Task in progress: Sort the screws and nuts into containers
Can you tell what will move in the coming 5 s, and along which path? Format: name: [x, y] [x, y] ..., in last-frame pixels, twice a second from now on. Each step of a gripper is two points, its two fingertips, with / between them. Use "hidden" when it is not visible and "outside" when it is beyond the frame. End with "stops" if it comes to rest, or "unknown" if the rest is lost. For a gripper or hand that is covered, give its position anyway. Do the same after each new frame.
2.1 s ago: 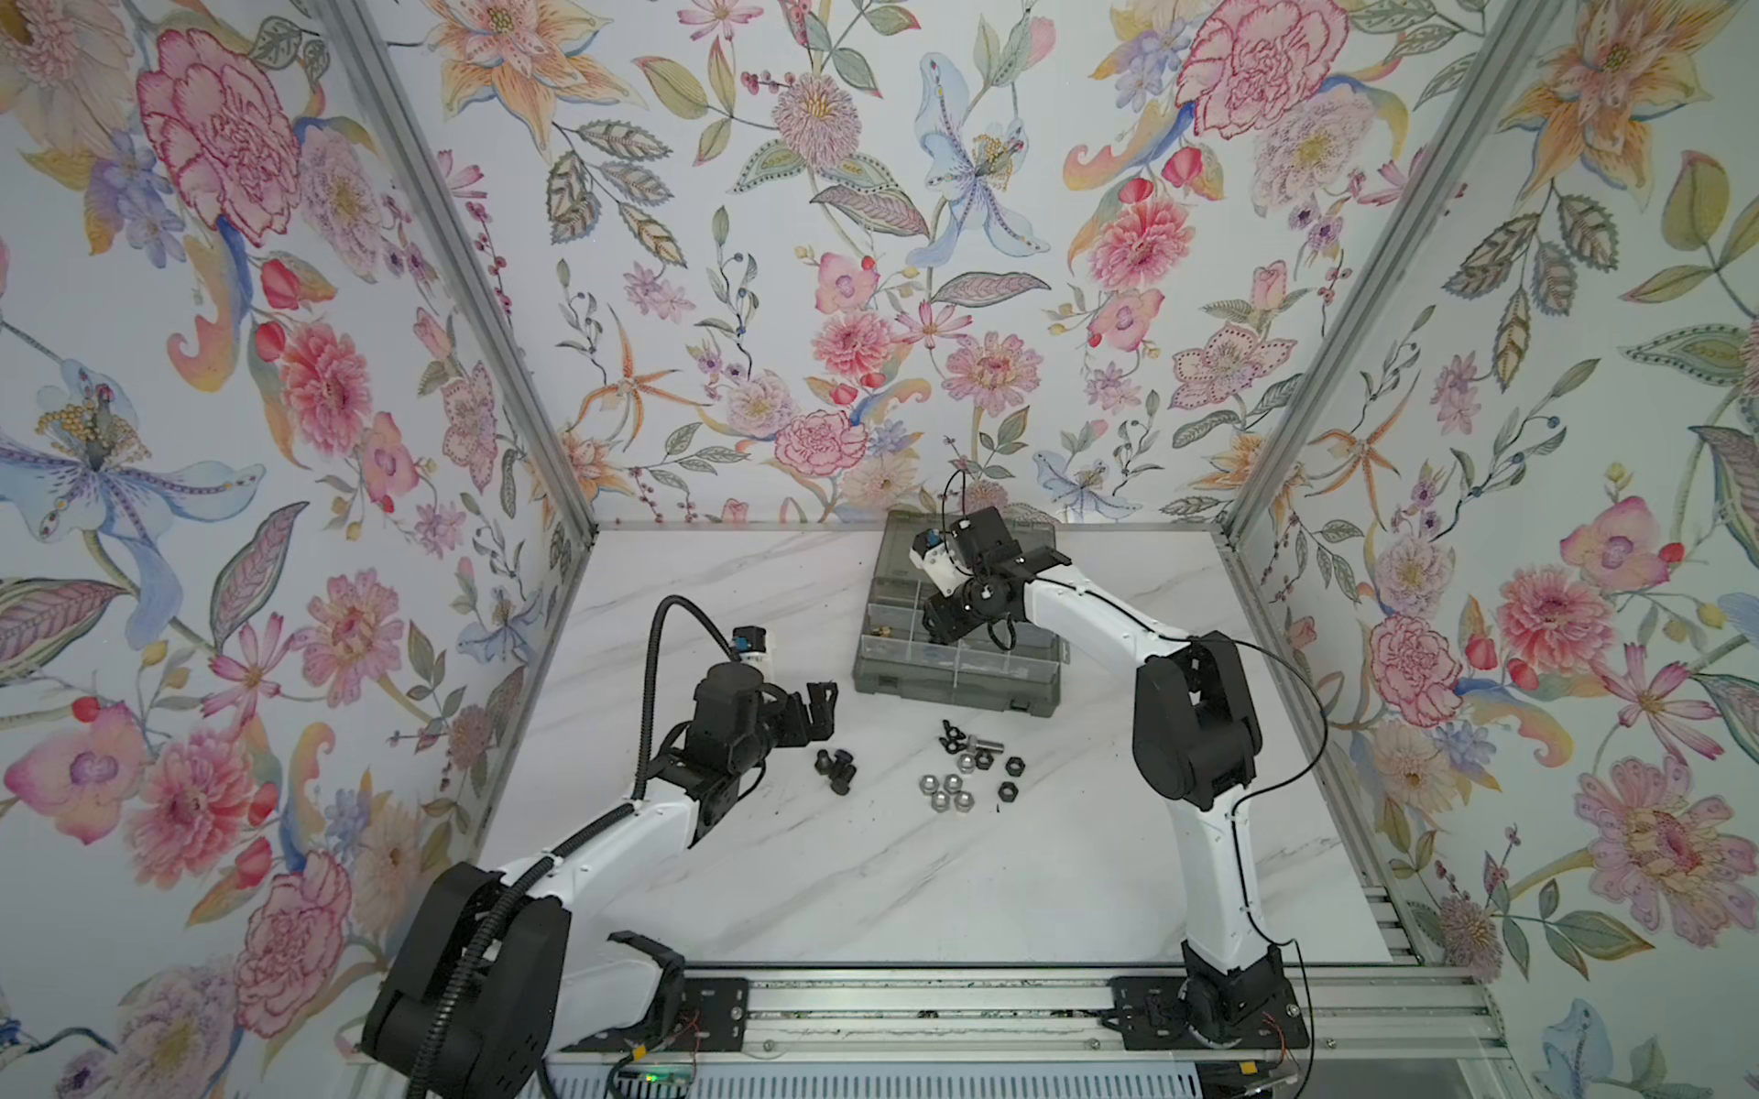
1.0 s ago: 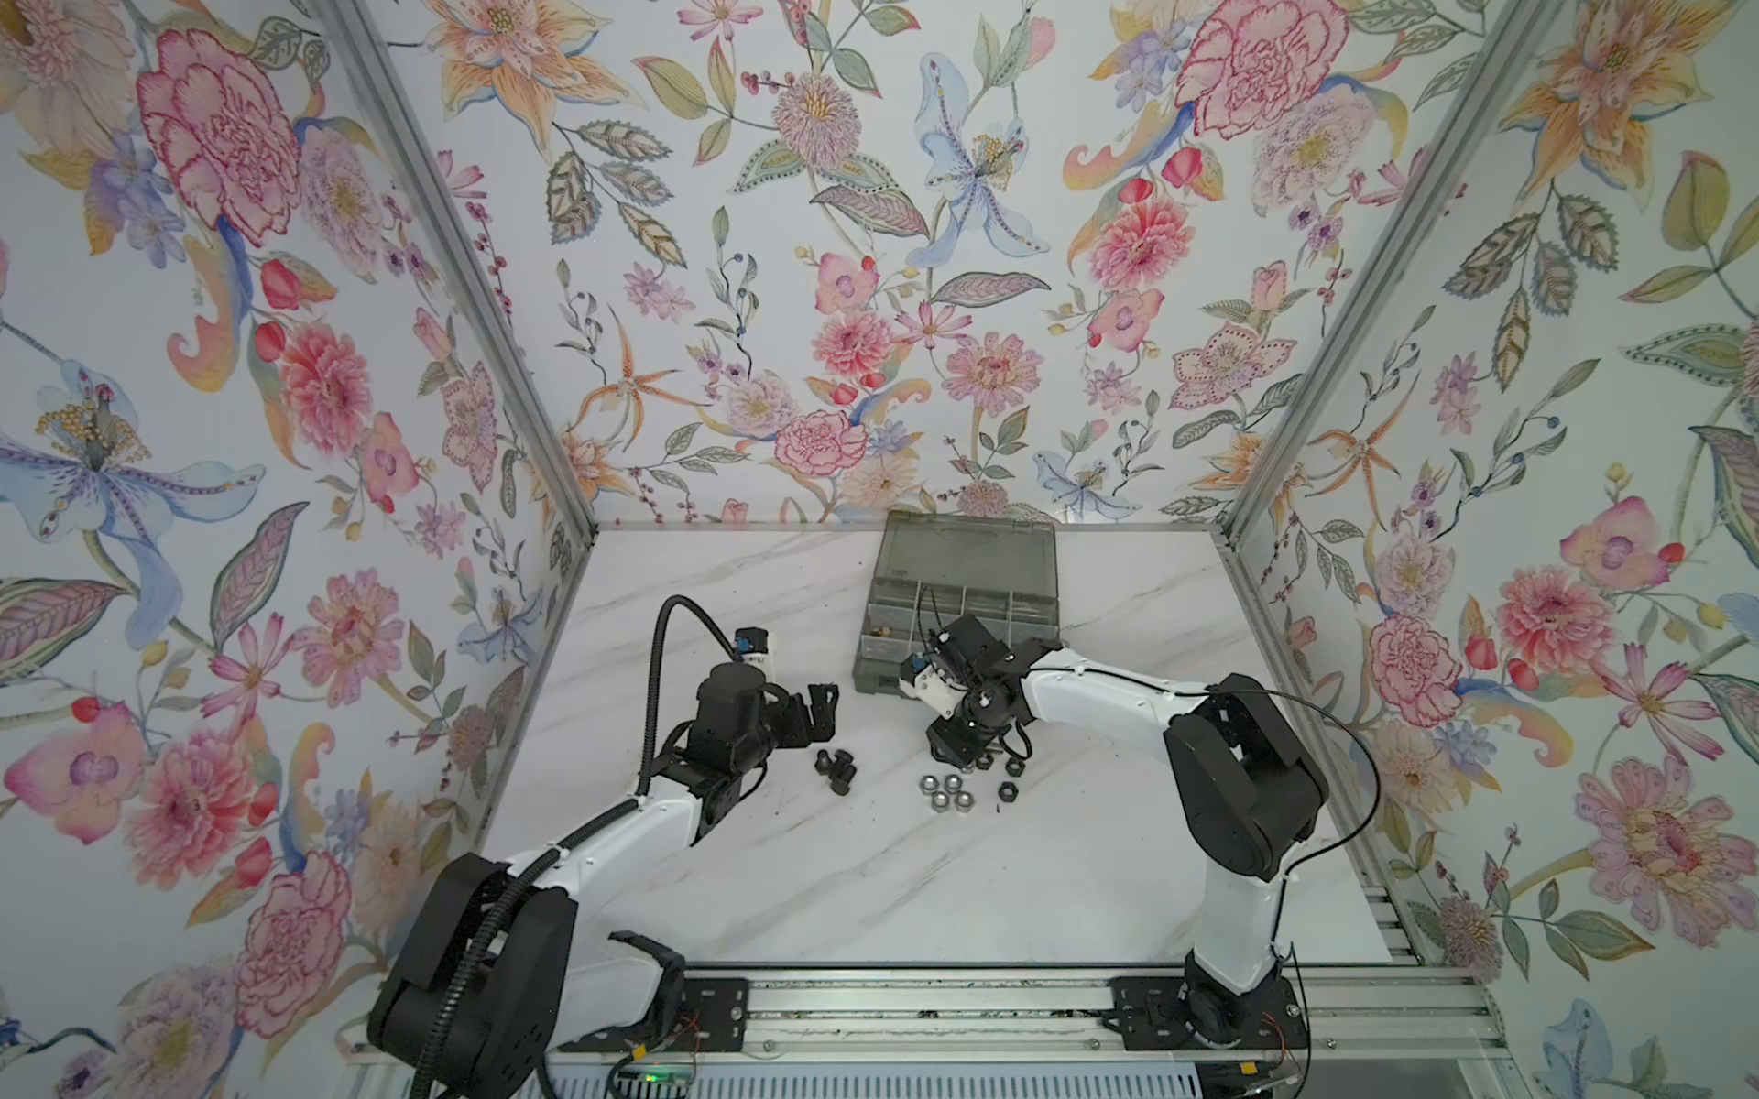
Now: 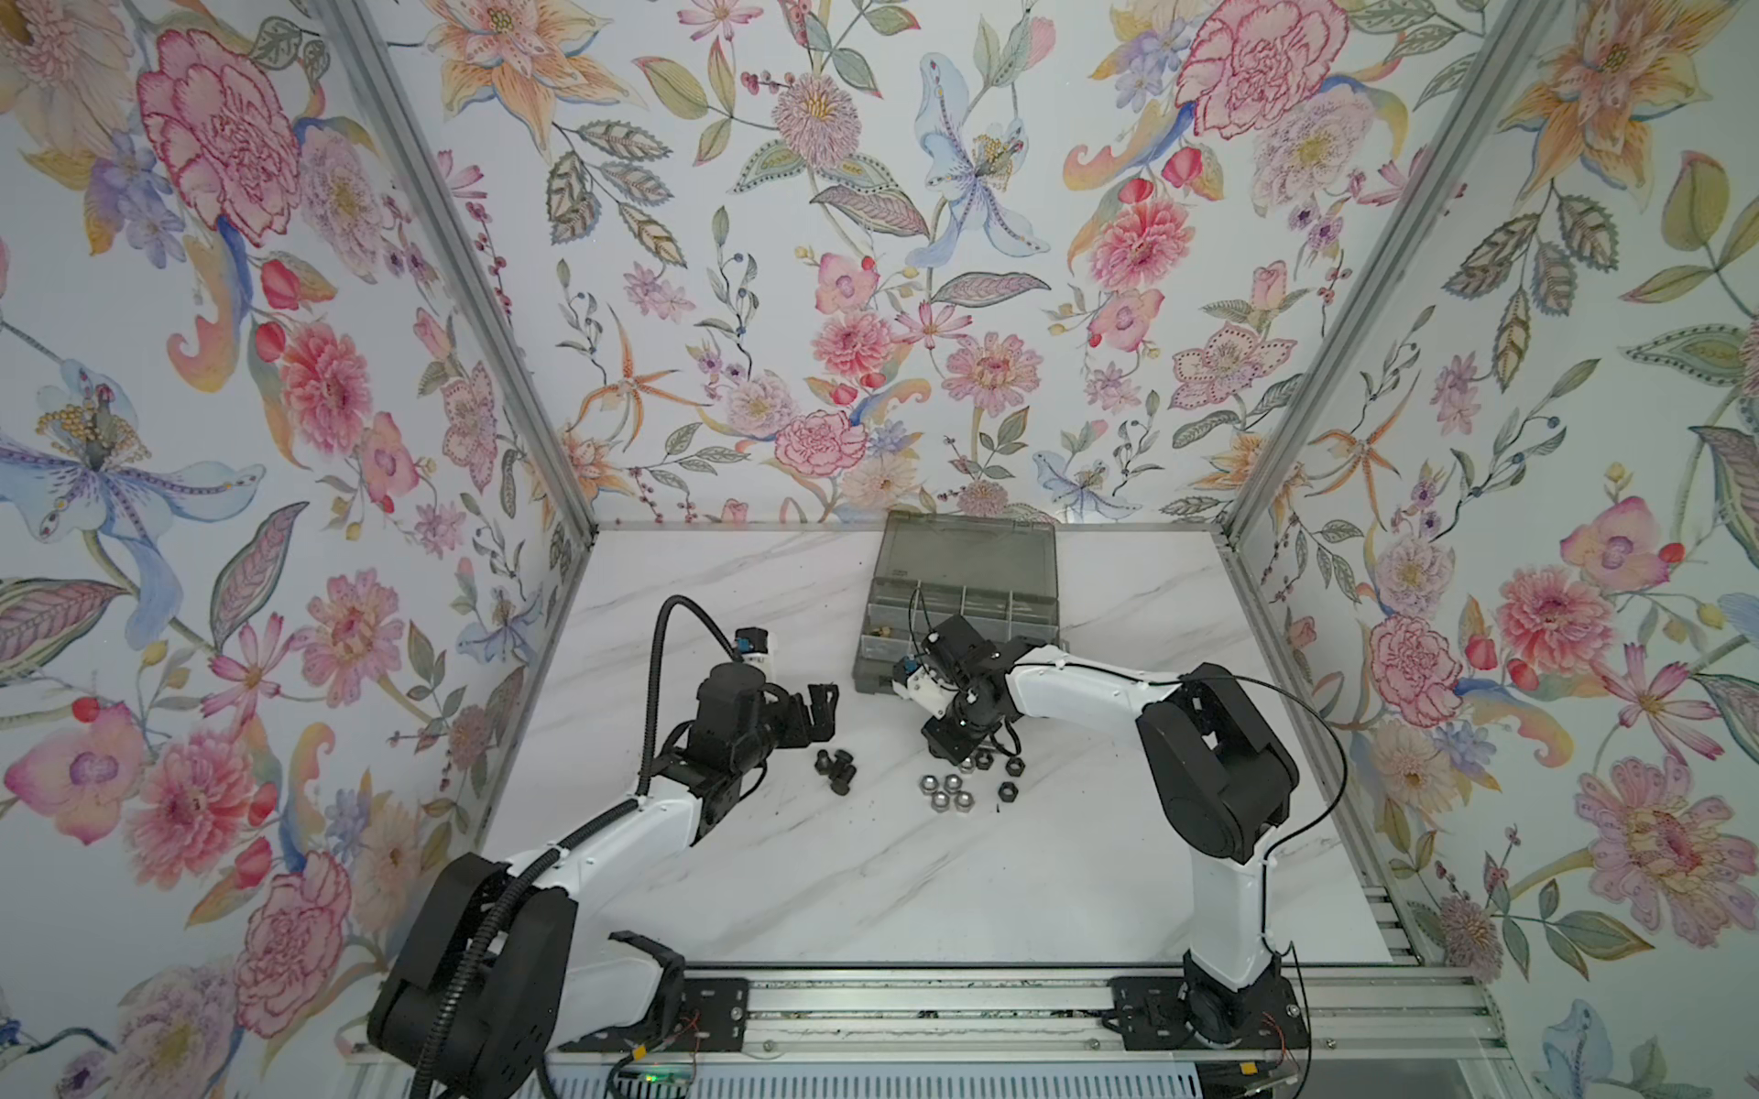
right gripper: [954, 758]/[934, 739] [955, 758]/[936, 739] [956, 758]/[937, 739] [953, 728]/[935, 710] [944, 639]/[928, 622] [940, 627]/[925, 610] [938, 632]/[923, 615] [945, 640]/[925, 621] [959, 681]/[937, 663] [961, 733]/[940, 717] [956, 744]/[939, 727]

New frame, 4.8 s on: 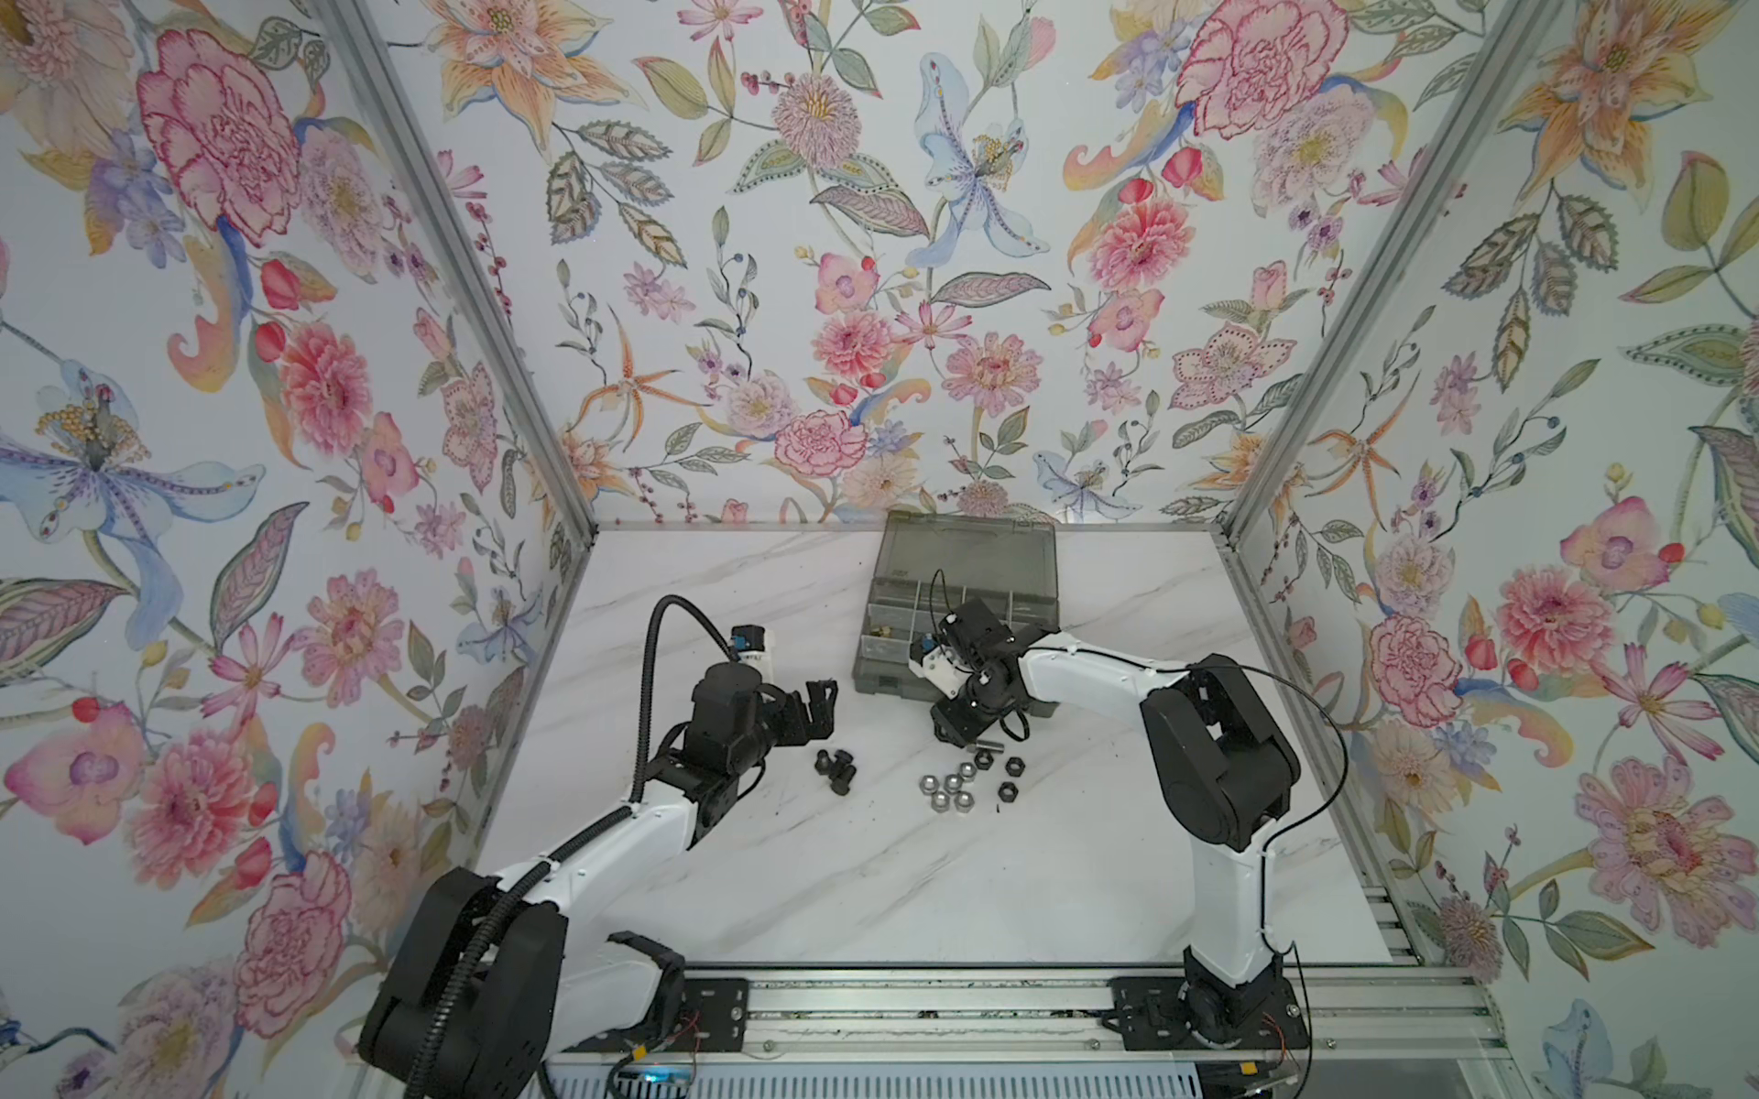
black bolt: [954, 731] [954, 731] [954, 726] hidden hidden [932, 637] stops
right gripper: [956, 745]/[937, 728] [956, 742]/[942, 726] [954, 737]/[940, 720] [947, 691]/[934, 675] [940, 643]/[927, 627] [946, 634]/[928, 616] [971, 675]/[952, 654] [991, 719]/[974, 696] [999, 744]/[985, 720] [1006, 769]/[997, 745] [1007, 776]/[999, 754]

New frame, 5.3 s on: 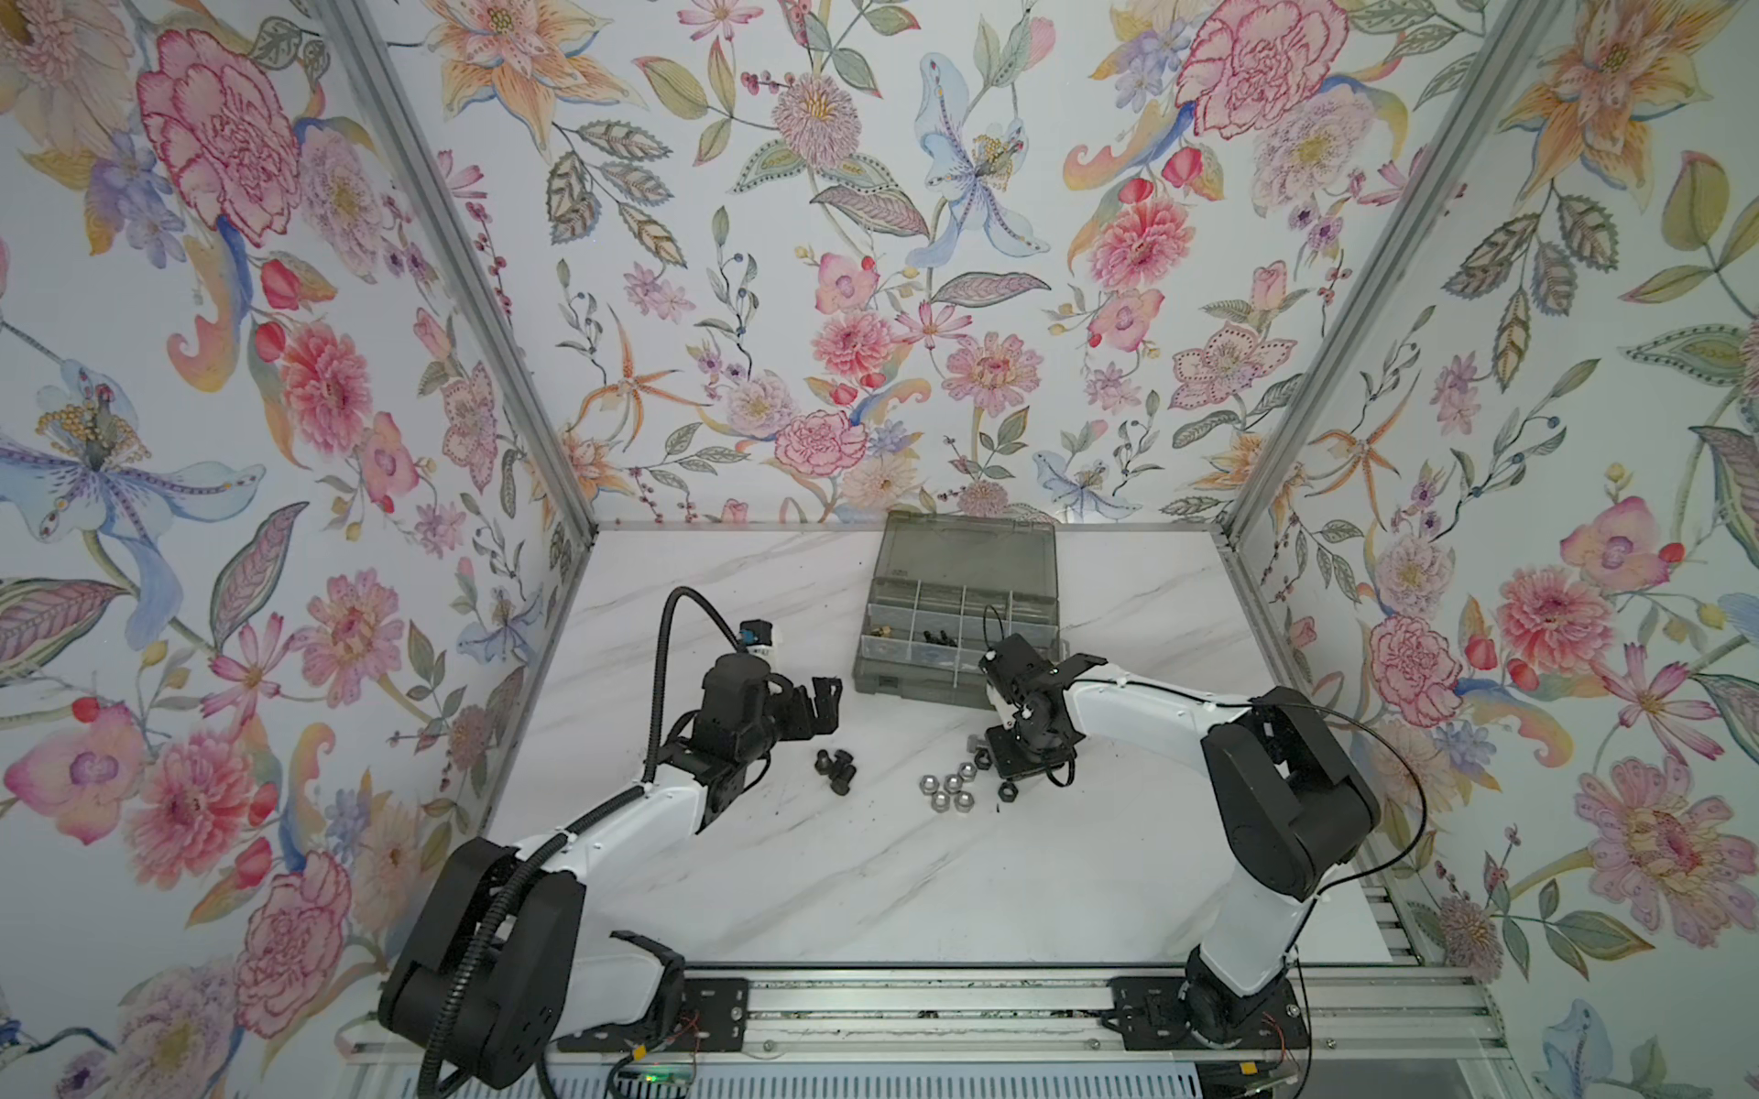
right gripper: [1006, 775]/[998, 756] [1007, 733]/[999, 714] [1009, 629]/[1003, 610] [994, 630]/[989, 611] [984, 635]/[979, 615] [984, 641]/[979, 613] [990, 660]/[979, 633] [994, 752]/[983, 727] [993, 803]/[982, 779] stops

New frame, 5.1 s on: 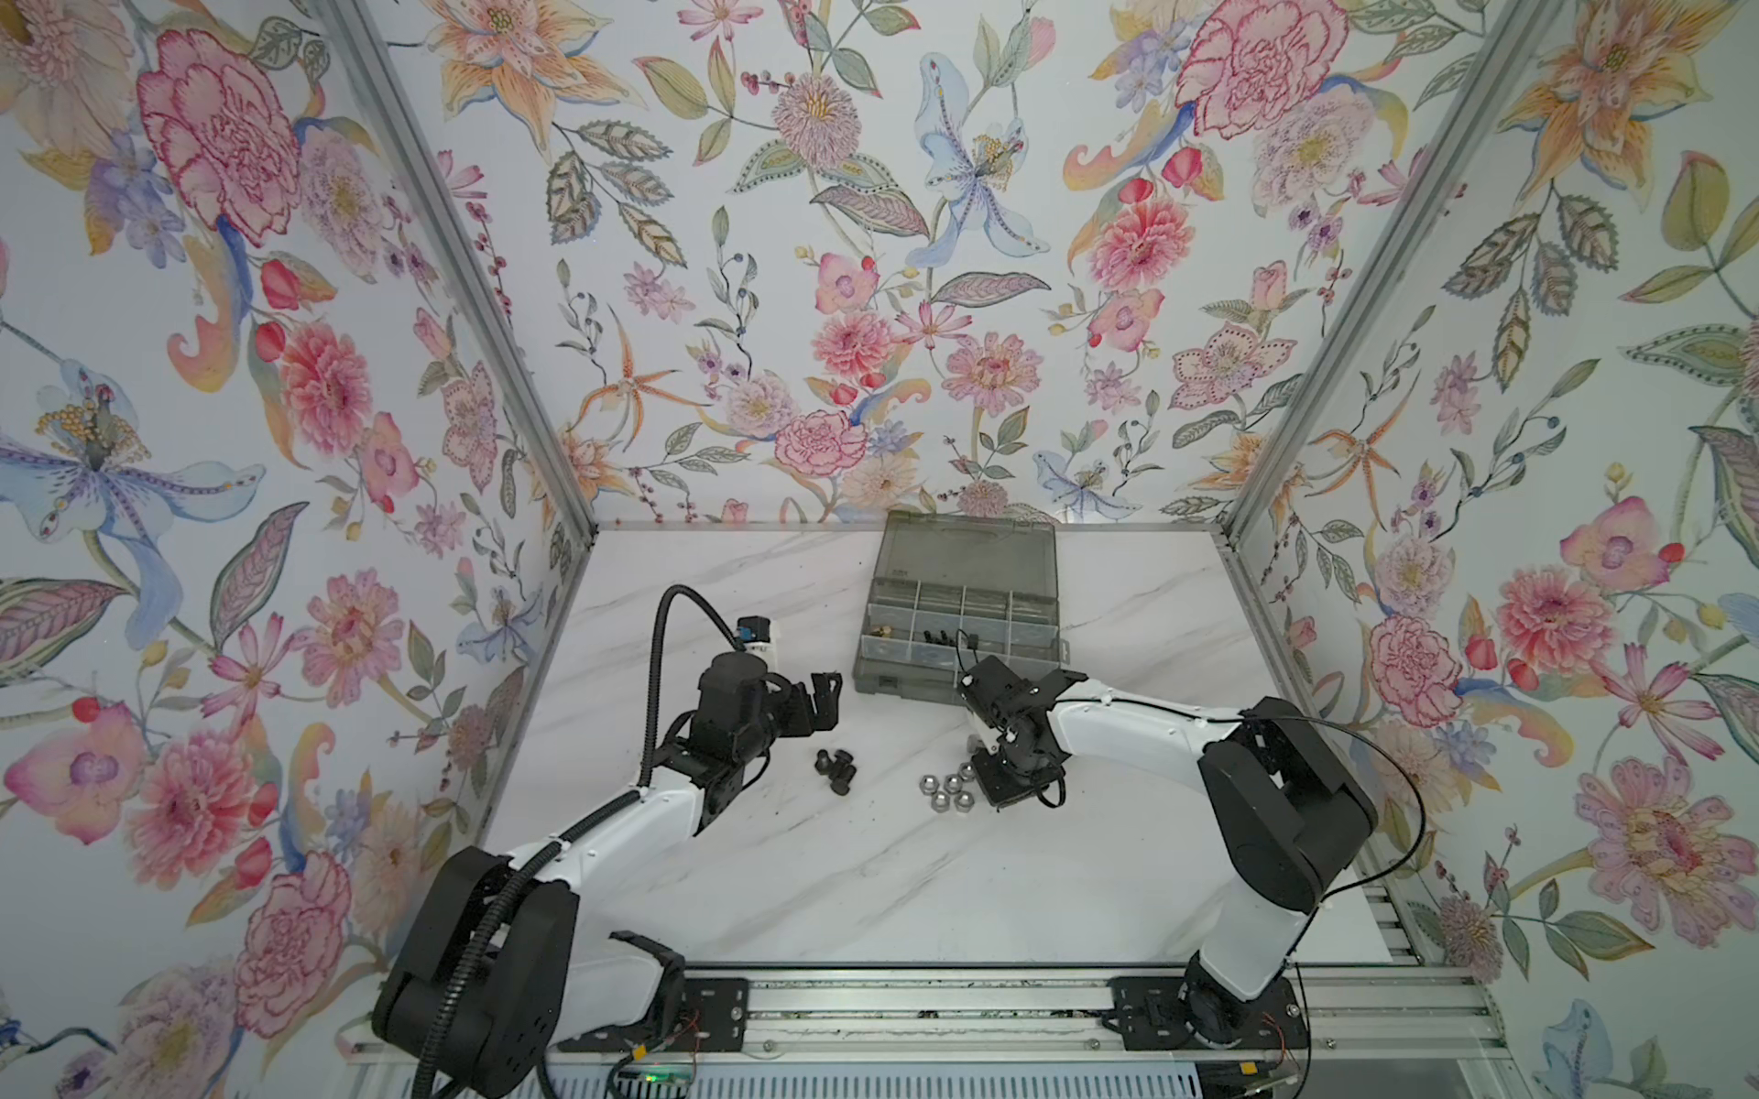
right gripper: [998, 802]/[987, 783] [1000, 692]/[993, 673] [989, 642]/[983, 623] [984, 639]/[977, 617] [984, 680]/[977, 655] [979, 748]/[974, 720] [972, 768]/[966, 740] stops

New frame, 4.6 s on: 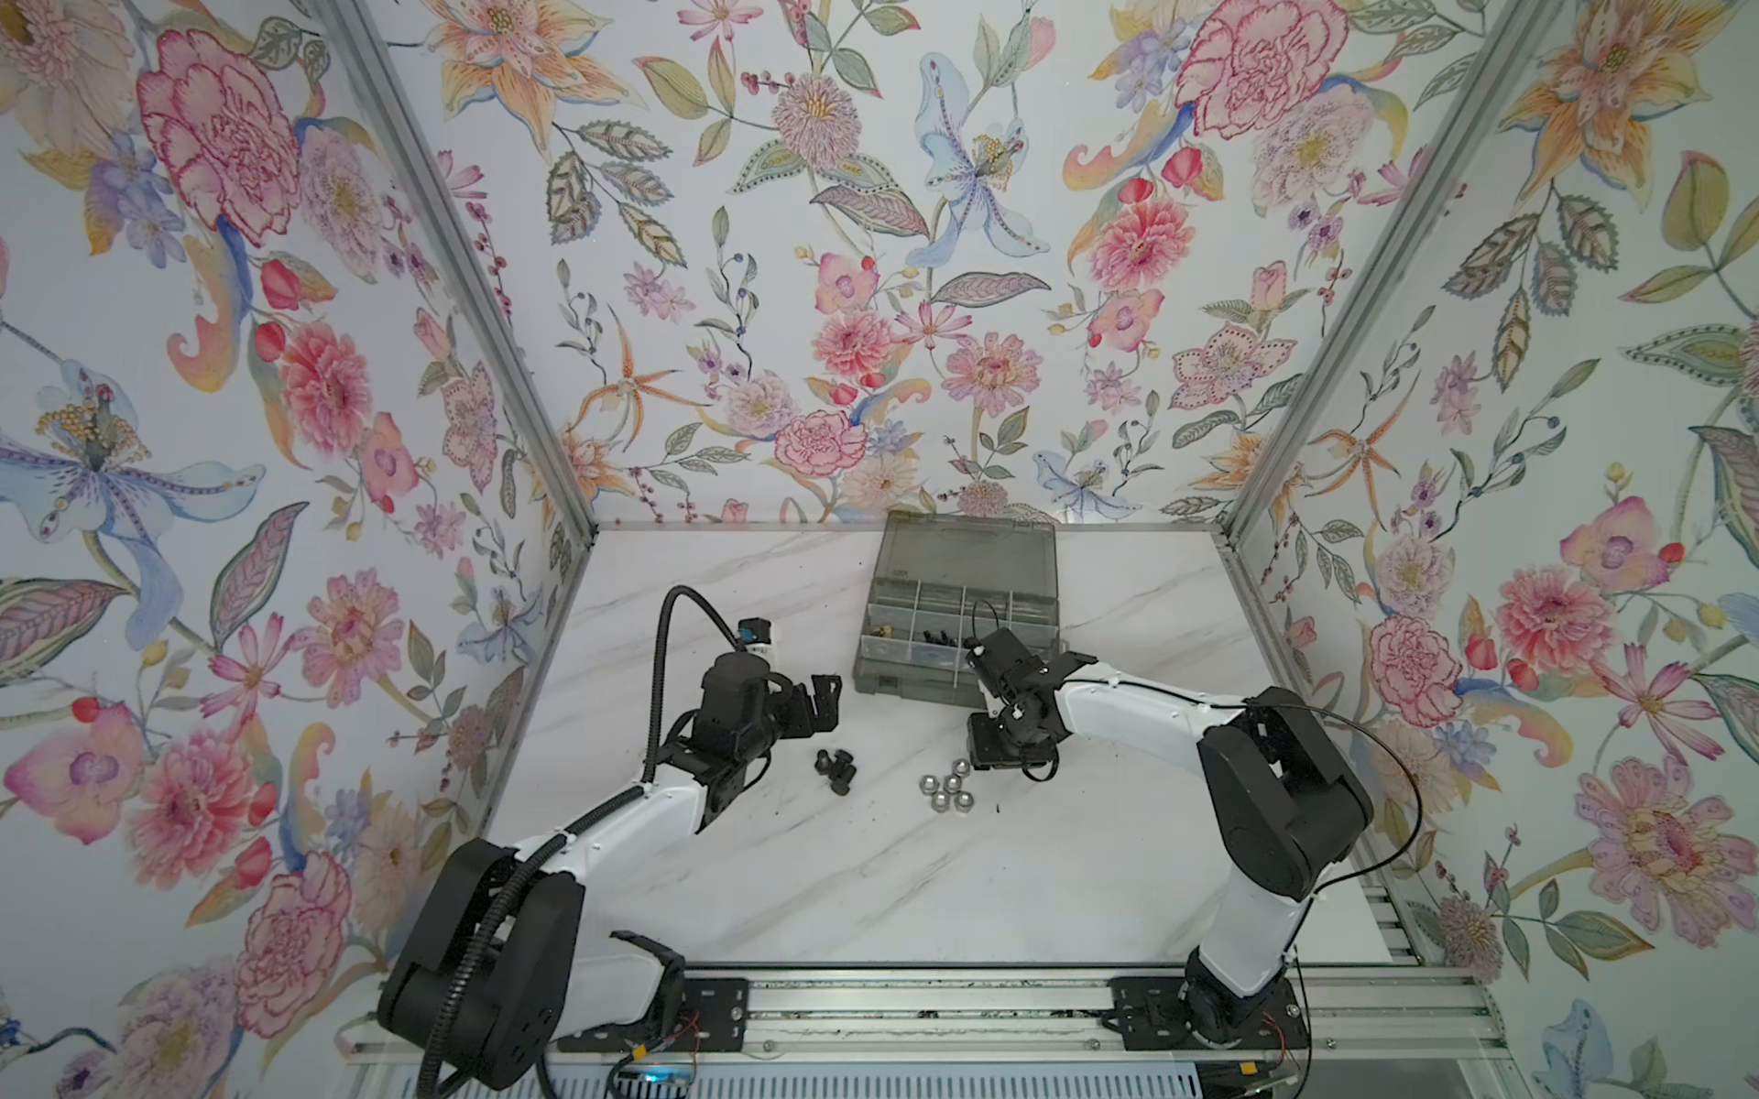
right gripper: [979, 769]/[973, 745] [979, 767]/[973, 747] [985, 744]/[980, 725] [991, 649]/[986, 630] [983, 635]/[980, 614] [984, 635]/[979, 610] [967, 778]/[948, 756] [963, 802]/[946, 780] stops

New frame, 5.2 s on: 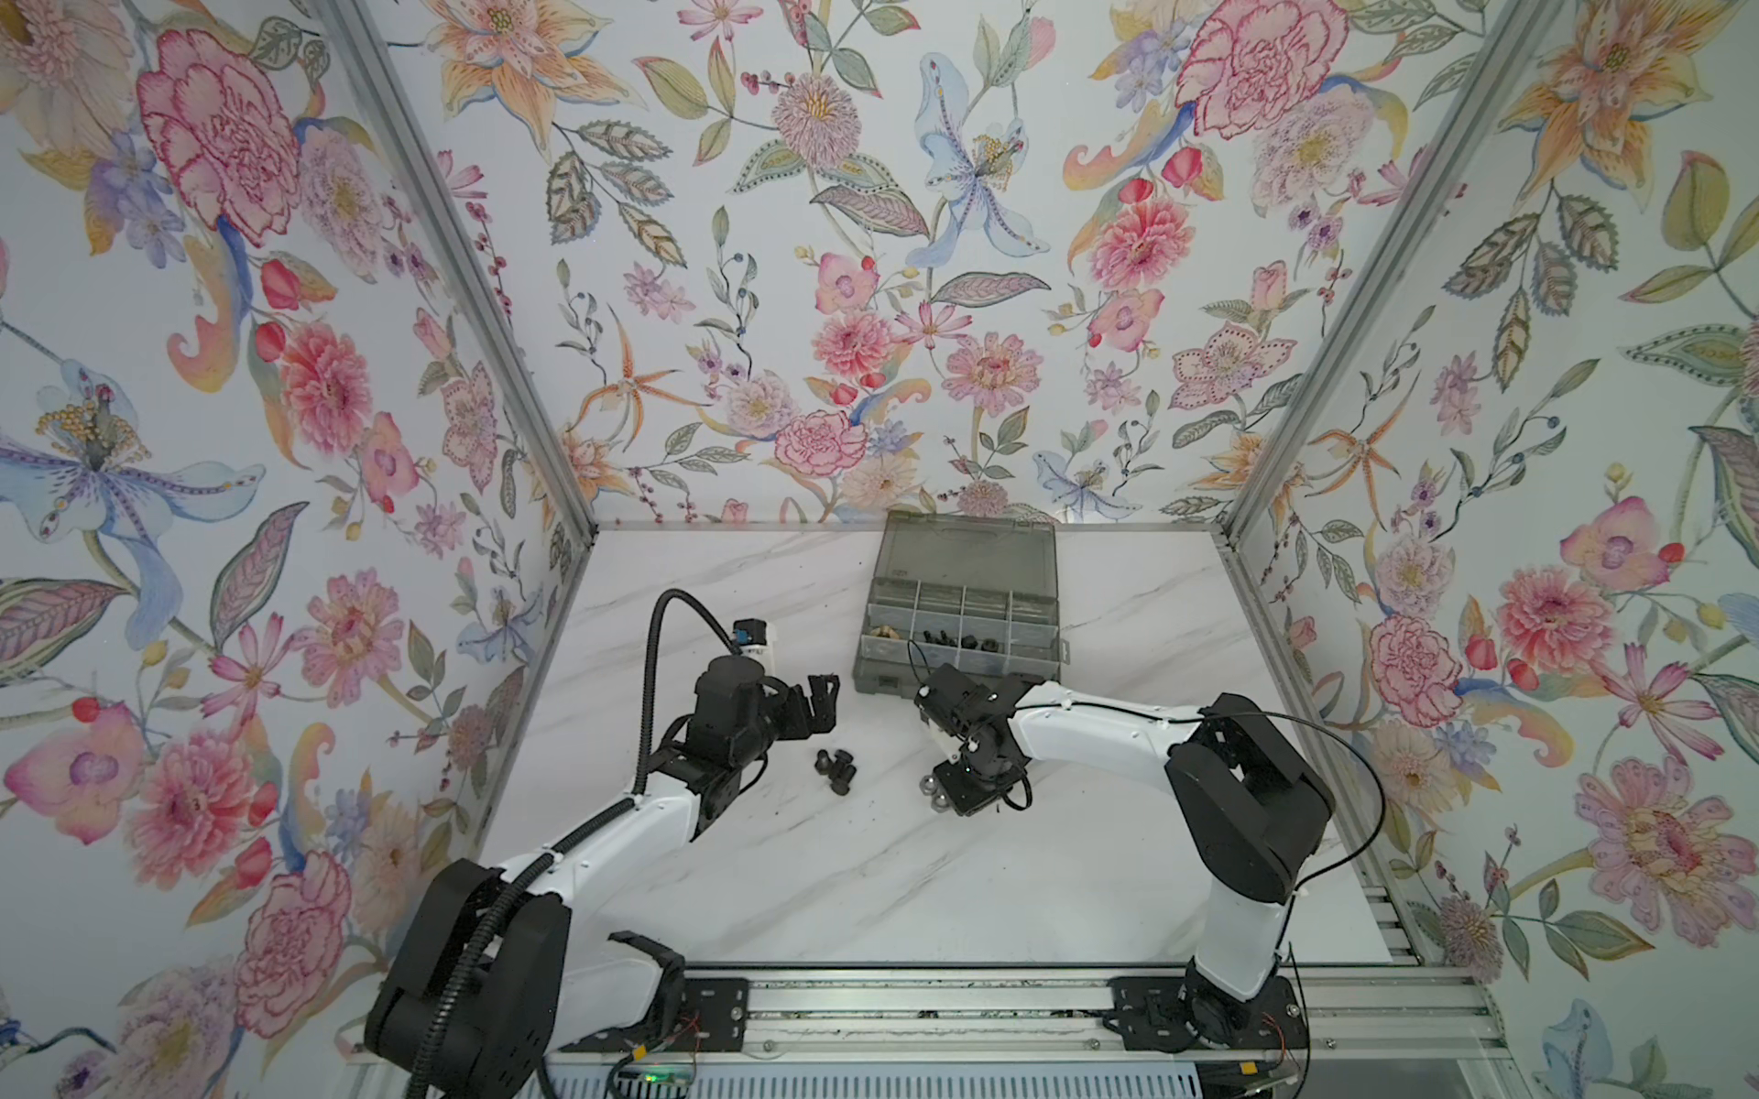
right gripper: [962, 811]/[948, 791] [1023, 673]/[1014, 654] [1031, 644]/[1024, 623] [1031, 645]/[1023, 621] [996, 726]/[984, 704] [970, 771]/[959, 746] [952, 780]/[944, 752] [951, 777]/[946, 753] [954, 774]/[948, 755] [974, 747]/[966, 727] [1031, 662]/[1025, 643]

